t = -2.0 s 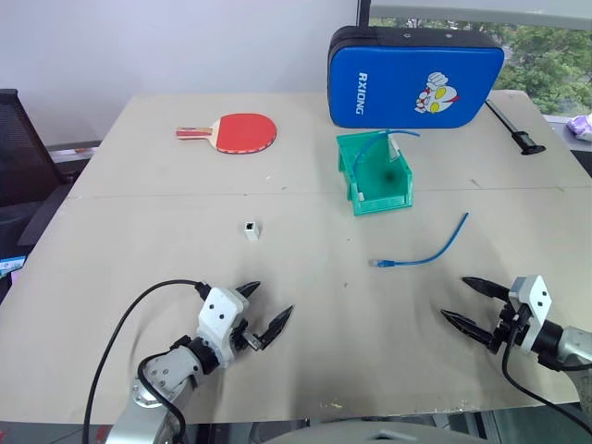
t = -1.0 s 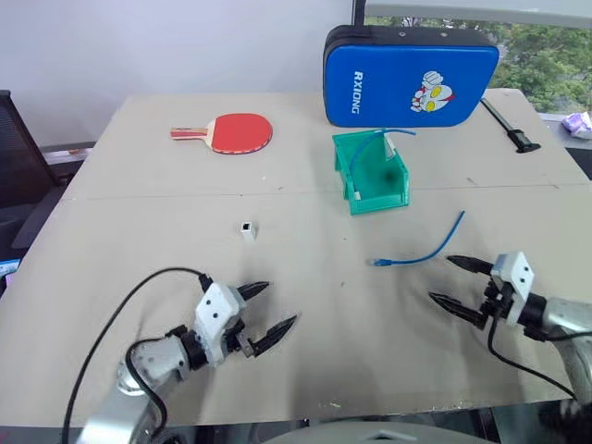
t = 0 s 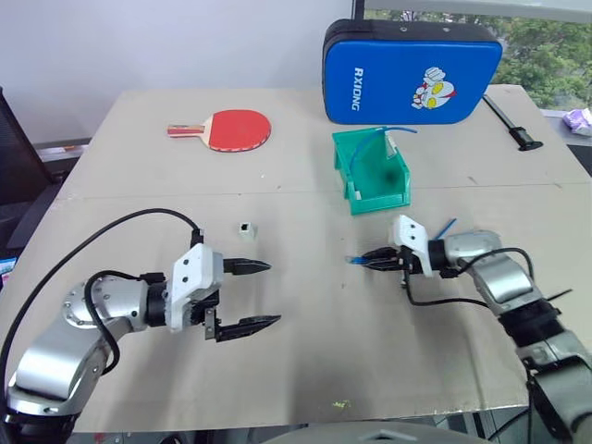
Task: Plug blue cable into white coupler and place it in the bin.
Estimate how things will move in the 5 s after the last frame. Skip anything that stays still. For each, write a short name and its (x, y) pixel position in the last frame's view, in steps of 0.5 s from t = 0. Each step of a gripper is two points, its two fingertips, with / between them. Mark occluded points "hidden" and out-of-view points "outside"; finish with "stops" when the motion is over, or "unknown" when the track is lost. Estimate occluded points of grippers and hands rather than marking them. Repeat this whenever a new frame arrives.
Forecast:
blue network cable: (407, 253) (396, 253) (396, 253) (395, 249) (398, 243) (423, 239) (441, 234) (439, 229) (441, 211) (433, 199) (430, 197)
white coupler: (247, 230) (253, 228) (258, 227) (255, 228) (258, 227) stops
left gripper: (272, 266)/(282, 316) (278, 254)/(290, 297) (335, 240)/(344, 277) (343, 255)/(346, 261) (359, 262)/(361, 265) (385, 261)/(386, 264) (386, 263)/(388, 265) (367, 271)/(374, 285) (286, 250)/(311, 265) (251, 229)/(280, 235) (253, 223)/(269, 224)
right gripper: (361, 256)/(361, 265) (364, 227)/(357, 269) (432, 271)/(413, 308) (439, 270)/(415, 308) (415, 268)/(399, 297) (389, 249)/(381, 271) (387, 251)/(383, 257) (392, 243)/(388, 249) (388, 224)/(384, 231) (373, 215)/(368, 223) (368, 214)/(362, 221)

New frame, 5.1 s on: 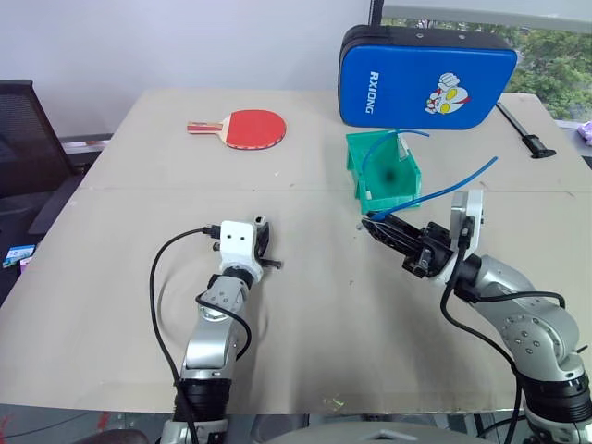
blue network cable: (429, 197) (414, 170) (406, 164) (399, 161) (386, 153) (393, 156) (402, 162) (405, 165) (401, 167) stops
white coupler: (260, 225) (295, 214) (319, 200) (325, 207) (324, 213) (324, 213) (326, 209) (326, 209) (326, 213) stops
left gripper: (254, 223)/(267, 222) (290, 212)/(303, 212) (316, 197)/(329, 200) (320, 202)/(334, 208) (320, 210)/(333, 216) (321, 210)/(335, 216) (321, 205)/(336, 211) (322, 205)/(336, 210) (322, 209)/(336, 215) stops
right gripper: (367, 214)/(362, 221) (340, 196)/(334, 204) (336, 186)/(330, 195) (331, 190)/(325, 198) (328, 195)/(323, 203) (328, 194)/(322, 202) (332, 190)/(326, 198) (335, 190)/(329, 198) (332, 194)/(326, 203) stops

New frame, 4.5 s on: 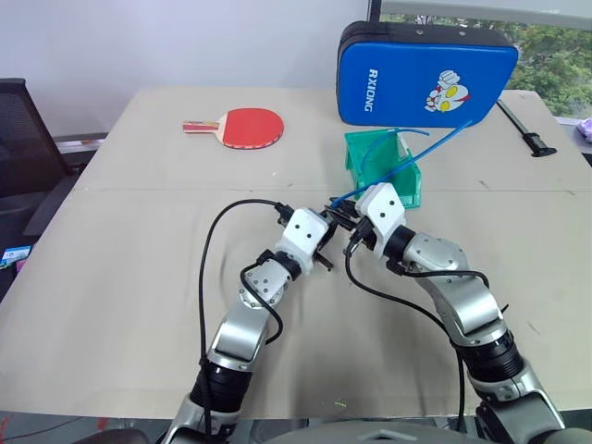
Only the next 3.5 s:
blue network cable: (400, 168) (403, 170) (405, 173) (404, 169) (385, 163) (376, 155) (400, 135) (437, 110)
white coupler: (326, 216) (326, 217) (327, 217) (328, 217) (327, 223) (323, 218) (341, 196) (375, 169)
left gripper: (322, 213)/(336, 219) (323, 212)/(337, 219) (324, 212)/(338, 219) (325, 212)/(339, 219) (323, 219)/(336, 225) (320, 214)/(332, 221) (315, 191)/(335, 200) (310, 164)/(341, 177)
right gripper: (331, 198)/(325, 206) (333, 198)/(327, 206) (335, 199)/(329, 206) (336, 199)/(330, 207) (333, 206)/(328, 214) (328, 201)/(323, 209) (346, 180)/(340, 187) (379, 154)/(374, 161)

